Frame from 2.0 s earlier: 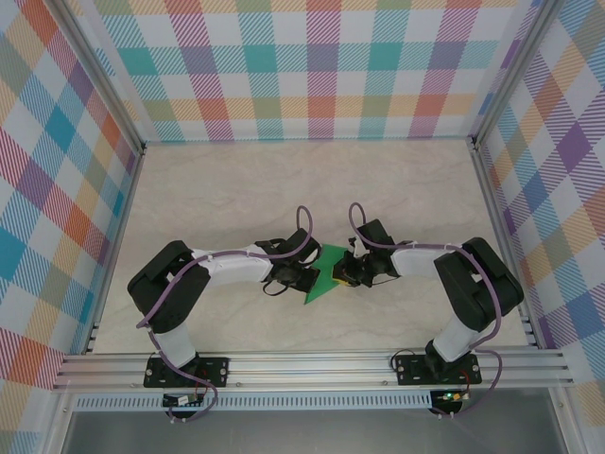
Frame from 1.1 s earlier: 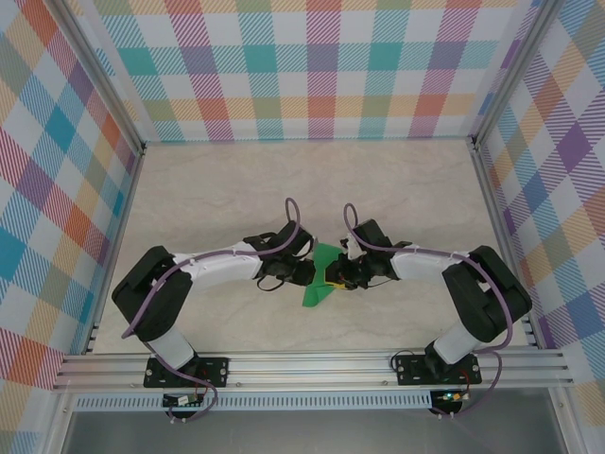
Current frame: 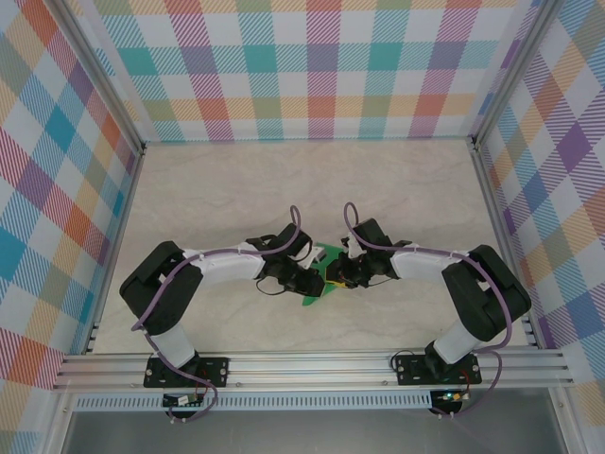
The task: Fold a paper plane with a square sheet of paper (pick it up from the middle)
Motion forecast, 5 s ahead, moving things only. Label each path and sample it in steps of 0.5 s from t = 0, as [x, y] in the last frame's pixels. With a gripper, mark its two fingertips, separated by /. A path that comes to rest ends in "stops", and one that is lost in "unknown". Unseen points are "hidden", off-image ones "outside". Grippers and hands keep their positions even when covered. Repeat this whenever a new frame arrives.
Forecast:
robot's right gripper: [325, 280]/[330, 281] [329, 256]/[333, 257] [329, 262]/[333, 263] [329, 261]/[333, 262] [328, 261]/[333, 262] [327, 253]/[333, 254] [328, 274]/[331, 275] stops

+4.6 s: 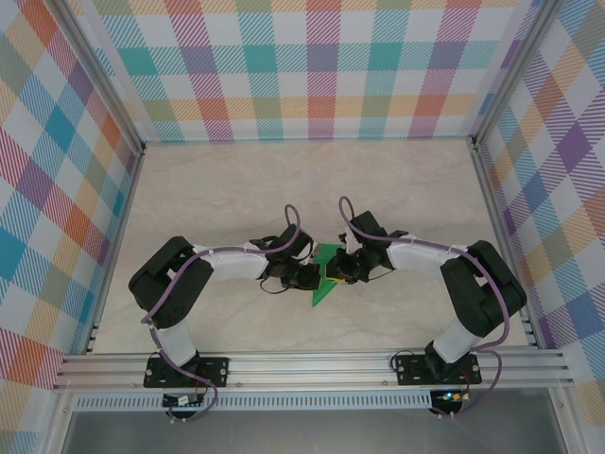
robot's right gripper: [326, 277]/[330, 279] [326, 277]/[329, 278] [323, 282]/[326, 283] [324, 280]/[327, 282] [328, 280]/[331, 281] [333, 275]/[336, 276] [332, 273]/[336, 275] [324, 290]/[324, 290] [320, 292]/[320, 292] [320, 293]/[321, 293] [316, 296]/[317, 297]

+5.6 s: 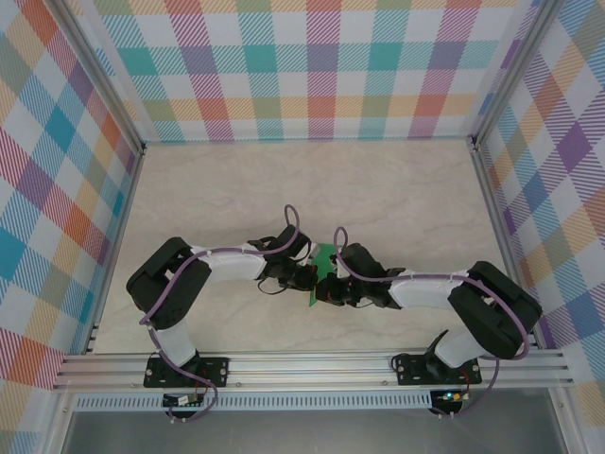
robot's right gripper: [314, 296]/[315, 296] [312, 301]/[313, 301] [310, 300]/[311, 301] [307, 304]/[308, 304] [306, 304]/[307, 305] [319, 284]/[322, 285] [326, 281]/[329, 282] [328, 283]/[331, 284] [332, 275]/[334, 277] [335, 270]/[338, 271] [336, 270]/[338, 271]

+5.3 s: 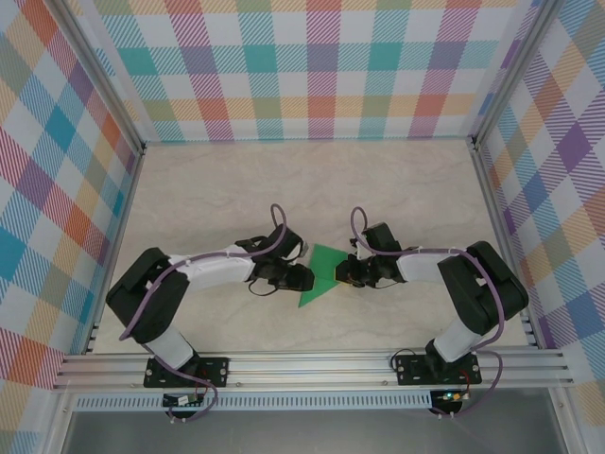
robot's left gripper: [298, 284]/[310, 286] [291, 275]/[304, 275] [290, 284]/[310, 287] [297, 291]/[308, 291] [299, 296]/[308, 294] [299, 296]/[309, 294] [300, 297]/[309, 294] [303, 300]/[314, 298] [294, 294]/[305, 293] [311, 290]/[317, 292] [301, 290]/[306, 291]
robot's right gripper: [334, 278]/[337, 279] [335, 287]/[339, 288] [346, 285]/[357, 288] [347, 289]/[358, 293] [345, 288]/[356, 293] [339, 273]/[351, 279] [337, 275]/[349, 281] [339, 279]/[353, 286] [336, 280]/[349, 288] [332, 279]/[344, 288] [330, 279]/[342, 288]

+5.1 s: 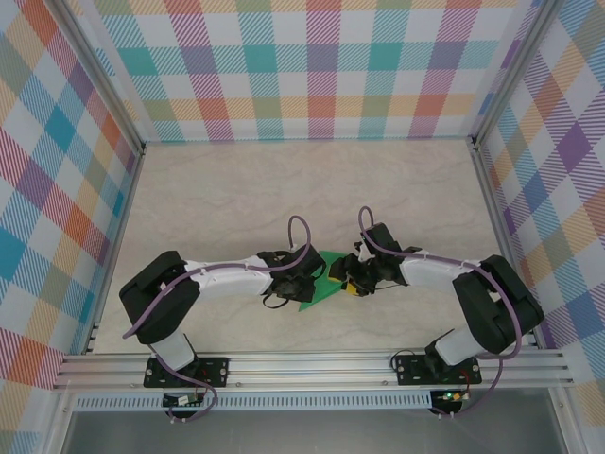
robot's left gripper: [301, 291]/[306, 292] [299, 289]/[308, 291] [302, 292]/[316, 296] [304, 293]/[318, 300] [304, 290]/[319, 298] [305, 289]/[317, 296] [303, 293]/[317, 300] [304, 294]/[316, 300] [308, 296]/[312, 299] stops
robot's right gripper: [329, 278]/[341, 287] [324, 277]/[331, 282] [322, 274]/[327, 277] [322, 276]/[328, 280] [321, 275]/[328, 279] [323, 276]/[328, 279] [324, 278]/[326, 279] [324, 278]/[326, 279] [325, 279]/[328, 281] [324, 279]/[329, 282] [324, 265]/[338, 272]

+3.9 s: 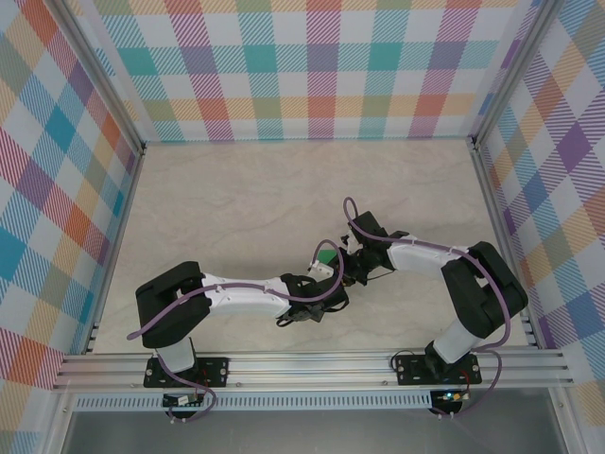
robot's right gripper: [325, 279]/[328, 281] [324, 278]/[328, 281] [323, 269]/[336, 275] [322, 265]/[333, 270] [315, 274]/[324, 278] stops

